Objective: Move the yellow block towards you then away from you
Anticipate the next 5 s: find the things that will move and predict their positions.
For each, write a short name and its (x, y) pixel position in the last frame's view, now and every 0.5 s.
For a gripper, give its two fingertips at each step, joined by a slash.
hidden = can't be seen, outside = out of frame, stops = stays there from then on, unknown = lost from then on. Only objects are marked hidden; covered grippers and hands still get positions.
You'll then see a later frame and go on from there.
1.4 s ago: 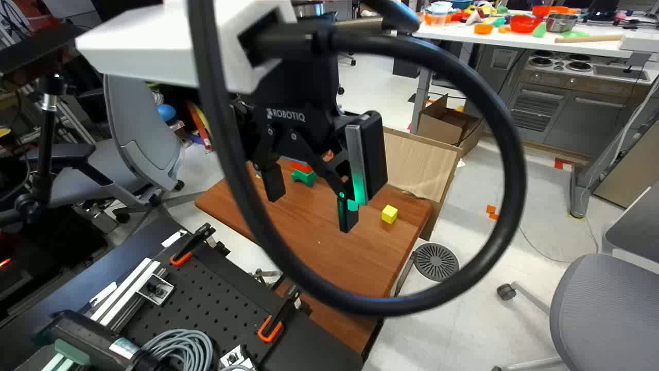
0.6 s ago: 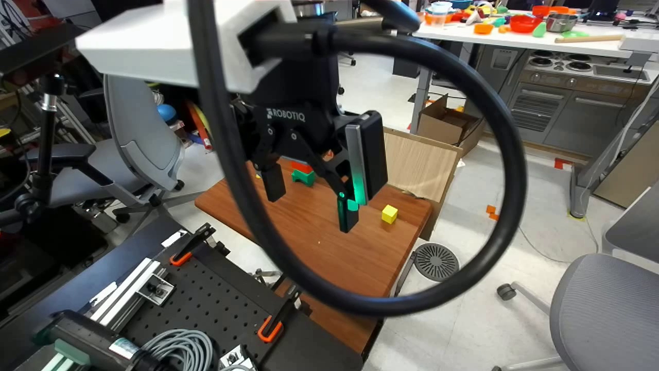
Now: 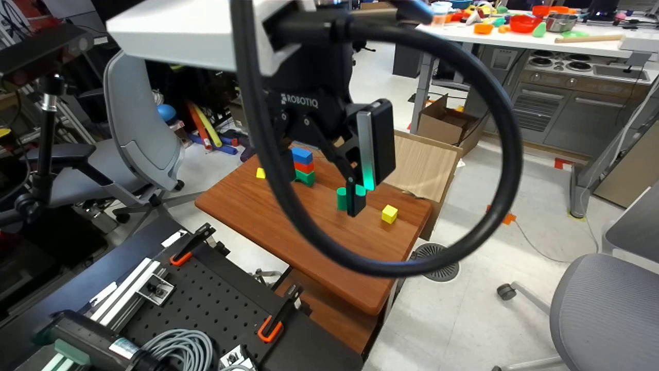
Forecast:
gripper: (355, 211)/(292, 184) (387, 170)/(333, 147) (415, 173)/(371, 151) (415, 192)/(379, 172) (413, 208)/(381, 189) (406, 215)/(376, 197) (405, 227)/(377, 210) (407, 224)/(378, 211) (397, 220)/(376, 212) (393, 219)/(383, 215) (401, 218)/(390, 214)

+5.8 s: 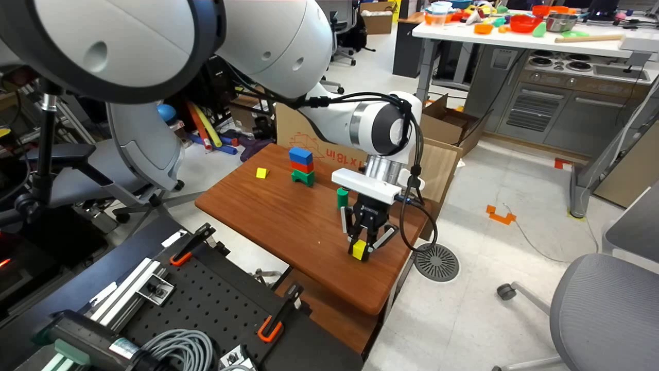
yellow cube block: (360, 249) (355, 250) (355, 250) (355, 250) (355, 250) (354, 249) (355, 245) (364, 228) (375, 208) (383, 202) (387, 205)
gripper: (364, 259)/(353, 253) (362, 263)/(342, 253) (370, 258)/(337, 243) (371, 254)/(338, 238) (371, 261)/(339, 246) (365, 257)/(343, 247) (361, 247)/(350, 243) (374, 232)/(363, 226) (385, 206)/(374, 201) (393, 204)/(382, 199) (399, 206)/(389, 201)

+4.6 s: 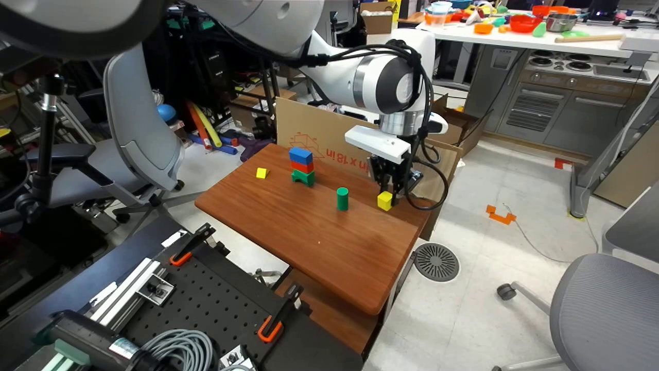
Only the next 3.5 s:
yellow cube block: (385, 201) (388, 206) (390, 212) (392, 217) stops
gripper: (394, 204)/(384, 199) (399, 209)/(389, 203) (395, 219)/(386, 214) (404, 221)/(388, 213) (415, 206)/(385, 195) (432, 156)/(396, 149) (442, 127)/(399, 123) (440, 117)/(392, 115)

